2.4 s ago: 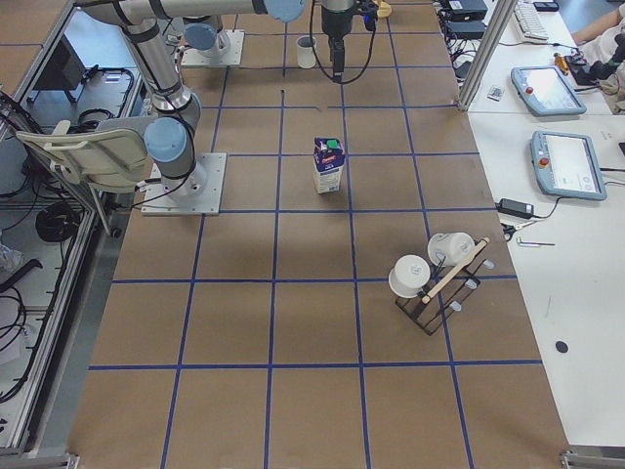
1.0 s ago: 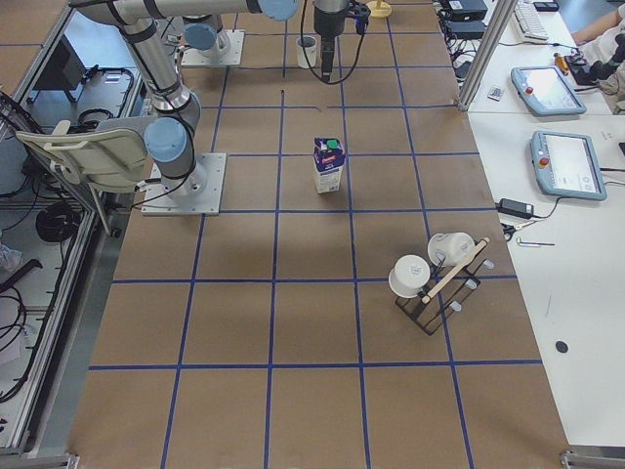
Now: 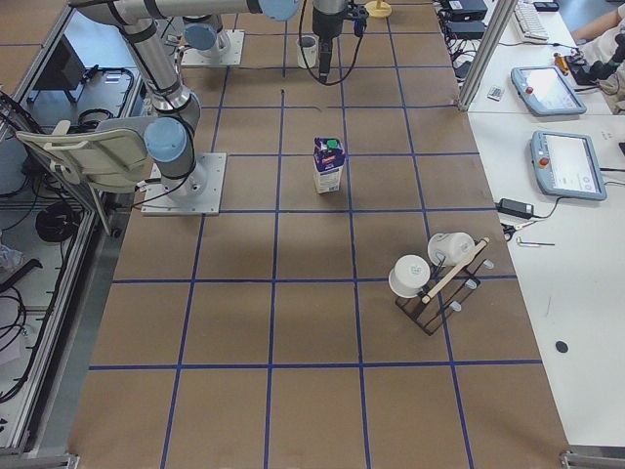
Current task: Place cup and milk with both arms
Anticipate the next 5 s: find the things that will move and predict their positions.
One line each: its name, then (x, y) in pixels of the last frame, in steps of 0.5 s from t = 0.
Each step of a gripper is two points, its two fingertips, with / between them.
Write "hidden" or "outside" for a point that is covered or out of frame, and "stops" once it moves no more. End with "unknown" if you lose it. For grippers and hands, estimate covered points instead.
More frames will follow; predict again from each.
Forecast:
left gripper: outside outside outside outside outside outside (308, 45)/(308, 40) (311, 44)/(311, 40) (326, 47)/(326, 43) (342, 52)/(342, 48) (353, 62)/(353, 58)
right gripper: (323, 83)/(323, 73) (328, 96)/(327, 86) (335, 111)/(331, 101) (345, 134)/(336, 125) (344, 145)/(333, 136) (344, 149)/(332, 141) (345, 153)/(332, 146) (343, 154)/(330, 146) (340, 153)/(330, 147) (339, 152)/(331, 147) (343, 147)/(336, 143)

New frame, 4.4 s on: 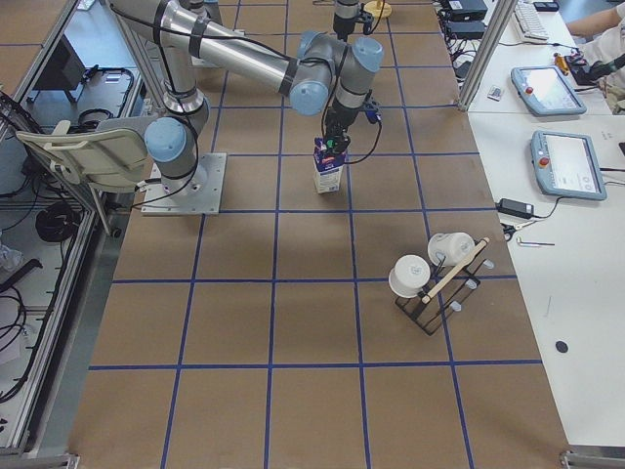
blue and white milk carton: (329, 165) (334, 162) (339, 158) (348, 149) (357, 139) (365, 130) (368, 121) (371, 112) (372, 109) stops
left gripper: (341, 51)/(341, 47) (352, 61)/(352, 57) (362, 70)/(362, 66) outside outside outside outside outside outside outside outside
right gripper: (338, 152)/(330, 148) (342, 148)/(335, 143) (347, 143)/(340, 139) (354, 133)/(348, 129) (362, 124)/(356, 120) (369, 114)/(364, 110) (372, 105)/(368, 101) (375, 96)/(372, 92) (376, 93)/(373, 89) stops

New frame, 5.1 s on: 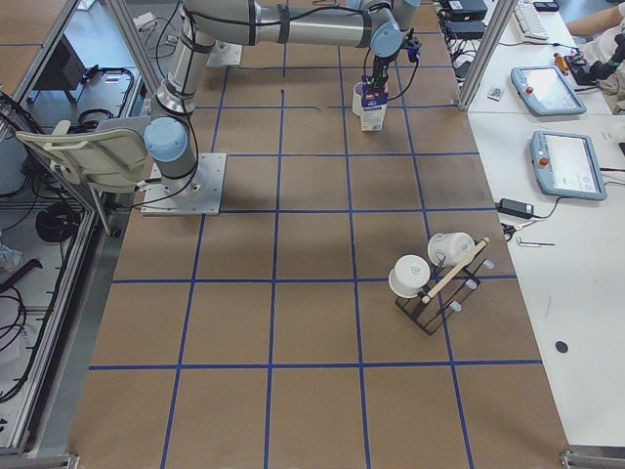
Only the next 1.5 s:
right gripper: (377, 90)/(375, 85) (379, 87)/(376, 81) (381, 85)/(377, 76) (374, 75)/(371, 65)

